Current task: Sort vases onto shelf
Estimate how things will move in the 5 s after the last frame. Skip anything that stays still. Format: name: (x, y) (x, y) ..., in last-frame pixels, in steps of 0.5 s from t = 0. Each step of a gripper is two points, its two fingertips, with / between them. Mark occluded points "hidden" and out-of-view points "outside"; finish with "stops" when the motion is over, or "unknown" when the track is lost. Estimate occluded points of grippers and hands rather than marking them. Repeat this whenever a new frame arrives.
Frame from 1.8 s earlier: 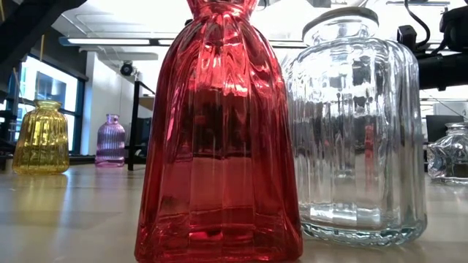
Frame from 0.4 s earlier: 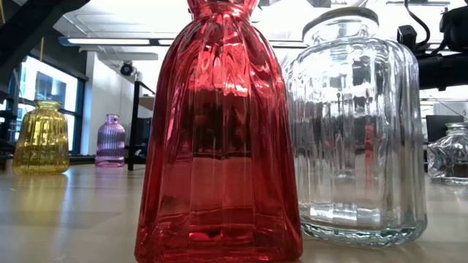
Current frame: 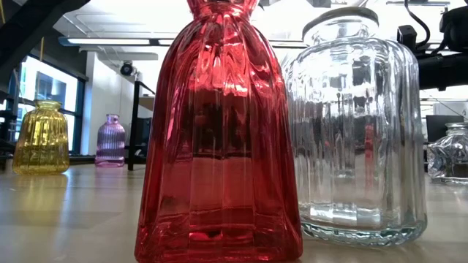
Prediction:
robot's left gripper: (212, 69)/(211, 69) (212, 69)/(211, 69) (212, 69)/(211, 69) (212, 69)/(210, 69) (215, 68)/(215, 68) (218, 67)/(218, 68) (220, 65)/(220, 66) (220, 64)/(219, 65) (222, 55)/(223, 56) (213, 43)/(214, 43) (212, 9)/(212, 4)
robot's right gripper: (351, 71)/(352, 97) (351, 71)/(352, 97) (351, 71)/(352, 97) (351, 71)/(352, 97) (351, 71)/(352, 97) (351, 71)/(352, 97) (351, 71)/(352, 97) (351, 71)/(352, 97) (351, 71)/(352, 97) (353, 54)/(351, 83) (370, 1)/(361, 34)

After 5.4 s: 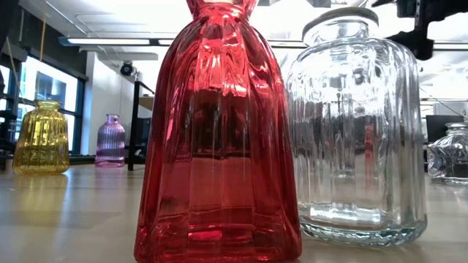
robot's right gripper: (369, 12)/(371, 45) (404, 37)/(425, 63) (428, 52)/(467, 70) (437, 79)/outside (449, 90)/outside (455, 103)/outside (455, 100)/outside (461, 113)/outside (461, 123)/outside (454, 119)/outside (453, 125)/outside

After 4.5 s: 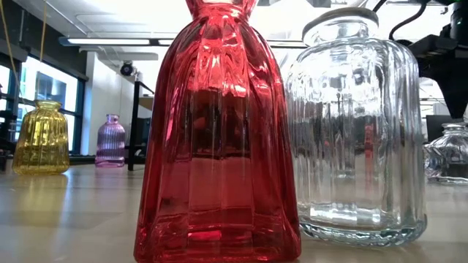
small clear ribbed glass vase: (453, 153) (453, 153) (453, 153) (454, 153) (457, 150) (443, 128) (396, 71) hidden hidden hidden hidden
robot's right gripper: (454, 119)/outside (453, 125)/outside (455, 132)/outside (459, 135)/outside (466, 135)/(466, 135) (448, 106)/(449, 106) (404, 57)/(404, 57) (361, 30)/(361, 30) (316, 33)/(316, 33) (279, 44)/(279, 44) (267, 61)/(267, 61)

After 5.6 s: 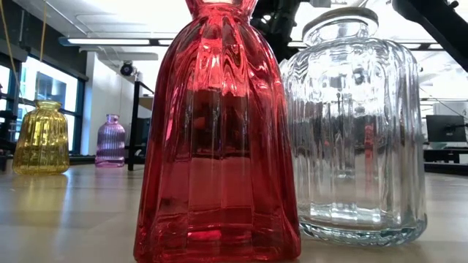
robot's right gripper: (264, 74)/(264, 74) (265, 78)/(265, 78) (264, 79)/(264, 79) (263, 81)/(263, 81) (260, 81)/(260, 81) (260, 81)/(261, 82) (260, 81)/(262, 82) (257, 76)/(259, 76) (261, 59)/(262, 60) (276, 17)/(277, 19) outside

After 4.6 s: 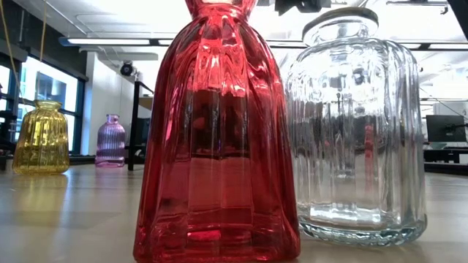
robot's left gripper: outside outside (93, 11)/(88, 4) (98, 9)/(94, 2) (101, 9)/(98, 2) (104, 9)/(102, 2) stops
robot's right gripper: (276, 10)/(278, 13) outside outside outside outside outside outside outside outside outside outside

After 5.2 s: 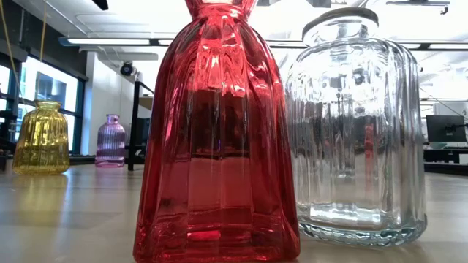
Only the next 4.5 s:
small yellow glass vase: hidden hidden hidden hidden (364, 41) (329, 47) (303, 62) (296, 73) (297, 79) (299, 84)
robot's left gripper: (106, 10)/(105, 3) (106, 10)/(104, 3) (113, 8)/(111, 2) (115, 9)/(111, 4) (116, 9)/(112, 4) (117, 13)/(115, 8) (119, 19)/(119, 14) (121, 21)/(121, 16) (128, 24)/(128, 19) (128, 25)/(129, 20)
robot's right gripper: outside outside outside (433, 35)/(433, 35) (370, 22)/(370, 22) (333, 29)/(333, 29) (305, 47)/(305, 47) (299, 60)/(299, 60) (305, 75)/(305, 75) (307, 79)/(308, 79)

